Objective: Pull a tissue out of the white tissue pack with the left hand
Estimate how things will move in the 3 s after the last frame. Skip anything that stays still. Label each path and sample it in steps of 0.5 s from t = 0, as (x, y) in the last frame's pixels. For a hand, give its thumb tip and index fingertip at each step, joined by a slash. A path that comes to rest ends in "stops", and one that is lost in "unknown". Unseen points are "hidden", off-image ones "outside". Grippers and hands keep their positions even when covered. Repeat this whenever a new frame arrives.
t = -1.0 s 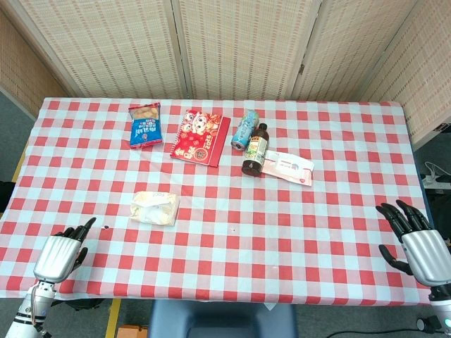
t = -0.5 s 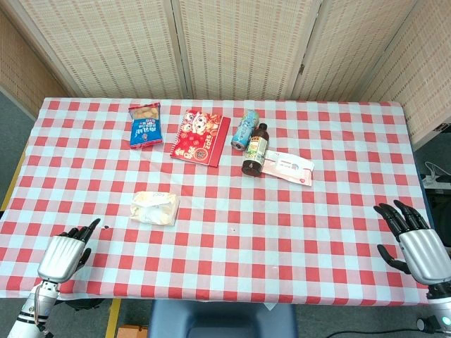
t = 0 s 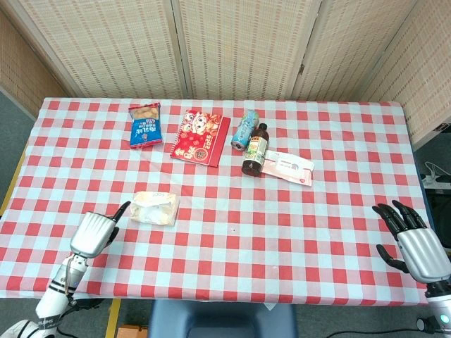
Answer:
white tissue: (150, 203) (150, 203) (151, 201) (140, 195) (103, 189) (80, 199) (91, 216)
left hand: (117, 228)/(130, 202) (138, 211)/(146, 193) (142, 201)/(145, 193) (128, 187)/(131, 179) (85, 181)/(88, 173) (58, 199)/(62, 184) (66, 221)/(73, 192)

